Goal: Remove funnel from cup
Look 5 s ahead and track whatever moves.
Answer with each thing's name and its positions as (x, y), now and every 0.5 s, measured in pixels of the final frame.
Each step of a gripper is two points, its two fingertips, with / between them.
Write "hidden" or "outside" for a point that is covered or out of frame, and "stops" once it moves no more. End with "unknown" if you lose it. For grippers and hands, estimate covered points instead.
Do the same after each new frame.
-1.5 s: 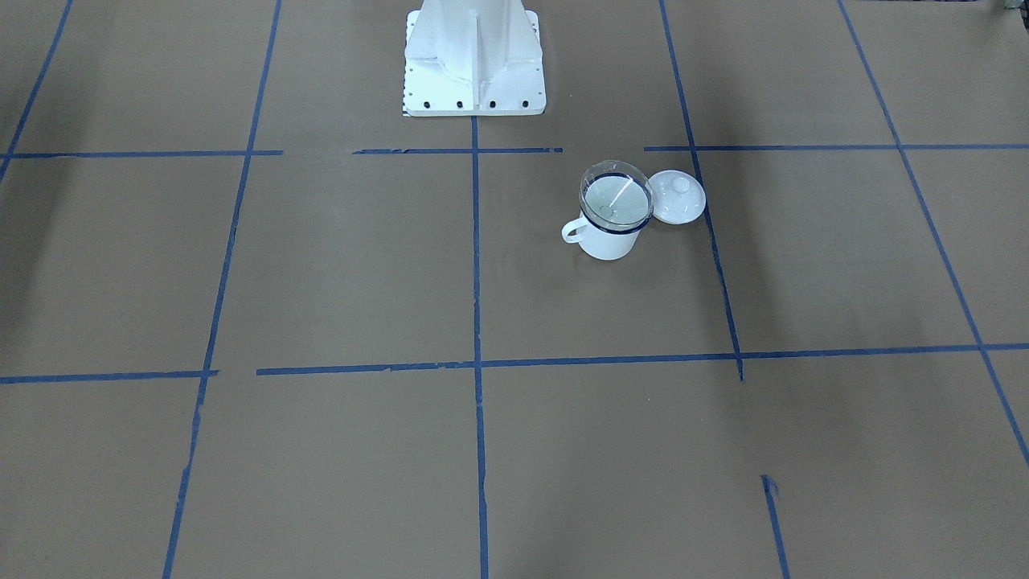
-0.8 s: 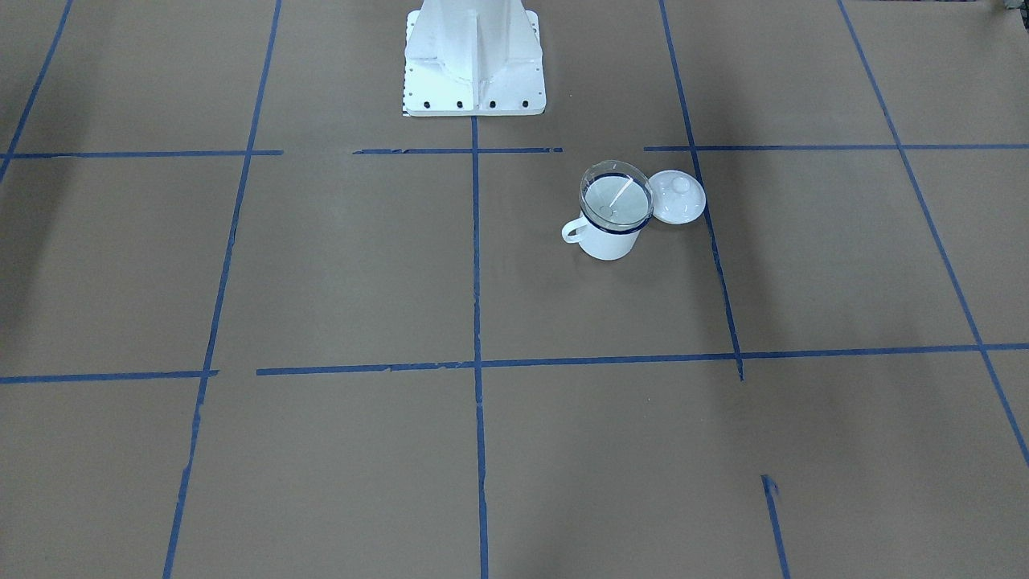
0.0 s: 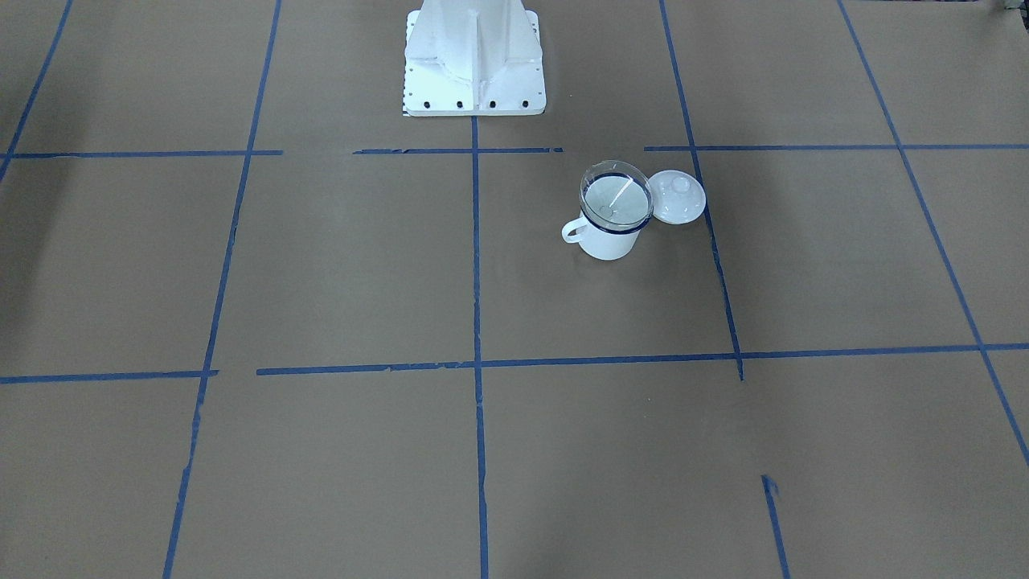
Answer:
clear plastic funnel: (614, 198) (614, 198) (614, 198) (614, 198) (614, 198) (614, 198) (619, 208) (633, 233) (649, 261) (665, 295) (686, 385)
robot's left gripper: outside (953, 252)/(893, 219) (736, 236)/(688, 214) (636, 216)/(579, 210) (612, 207)/(558, 206) (606, 206)/(563, 206) (587, 207)/(584, 207) (591, 175)/(588, 175) (622, 169)/(620, 170) (651, 301)/(649, 302) (708, 432)/(708, 433)

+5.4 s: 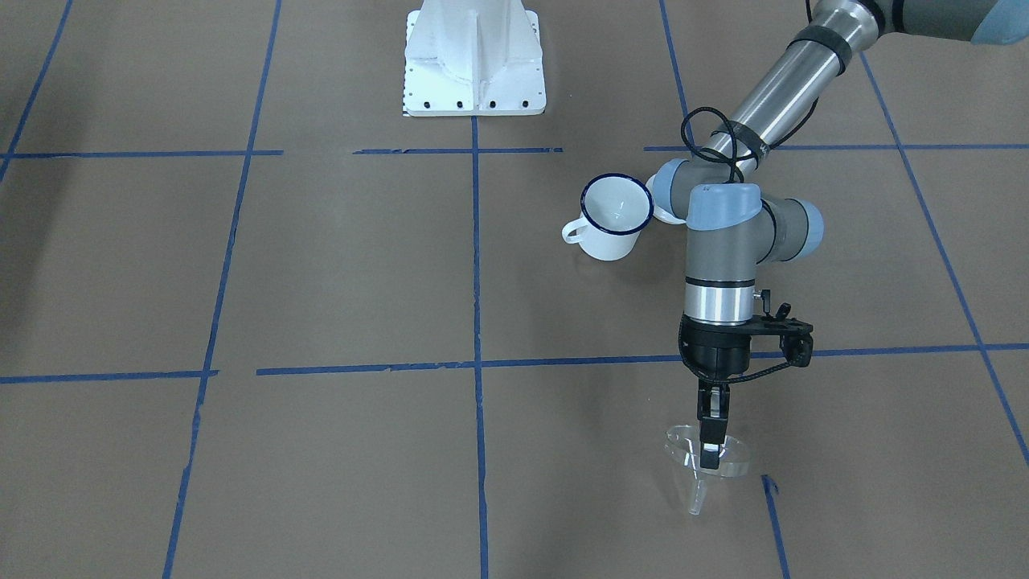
robot's left gripper: (710, 467)/(710, 469) (711, 465)/(710, 475) (703, 415)/(683, 438) (735, 292)/(691, 298) (779, 189)/(727, 189) (738, 178)/(687, 181) (709, 195)/(661, 198) (699, 192)/(655, 194) (695, 189)/(655, 190) stops

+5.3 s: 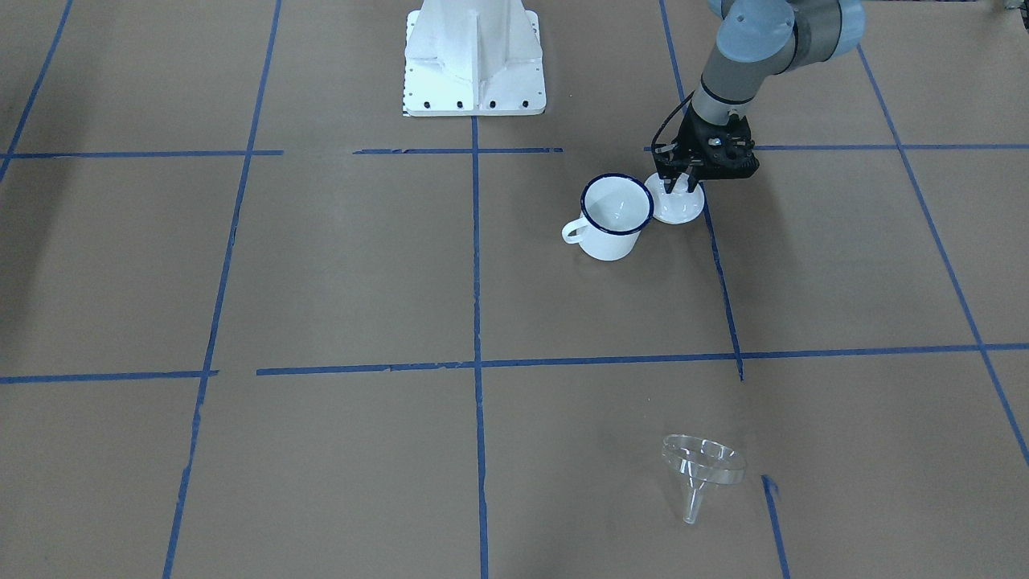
white round lid: (674, 198) (665, 189) (656, 179) (647, 175) (634, 190) (625, 202) (624, 205) (622, 204) (620, 202) stops
robot's left gripper: (686, 191)/(667, 192) (713, 166)/(694, 166) (706, 150)/(686, 150) (657, 167)/(636, 169) (644, 186)/(623, 190) (640, 190)/(619, 194) (637, 193)/(616, 197) (637, 195)/(616, 199) (633, 191)/(613, 195) stops

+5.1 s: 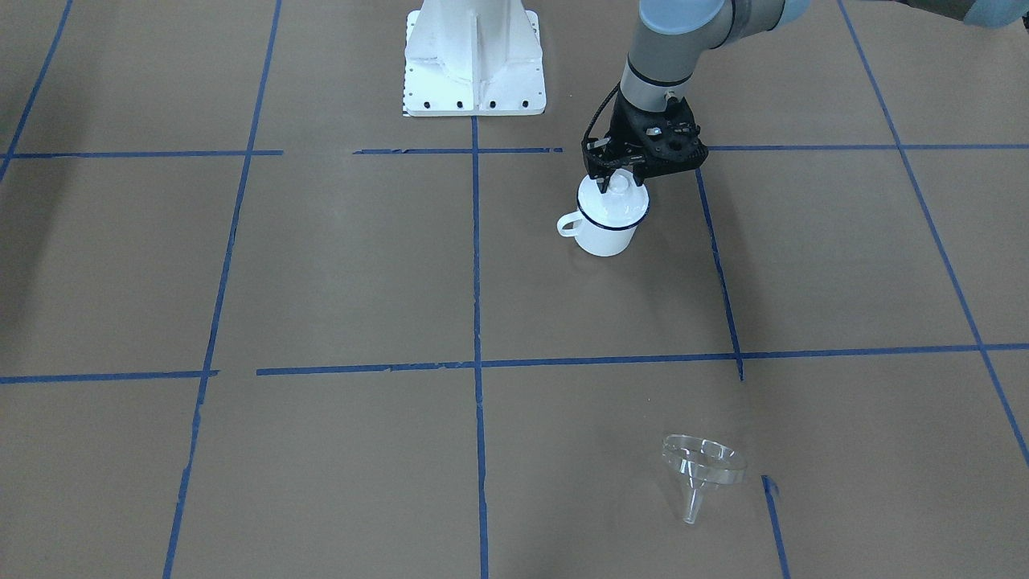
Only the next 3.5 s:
robot's left gripper: (630, 186)/(605, 190) (651, 172)/(595, 178) (785, 191)/(719, 182) (1006, 212)/(936, 203) outside outside stops

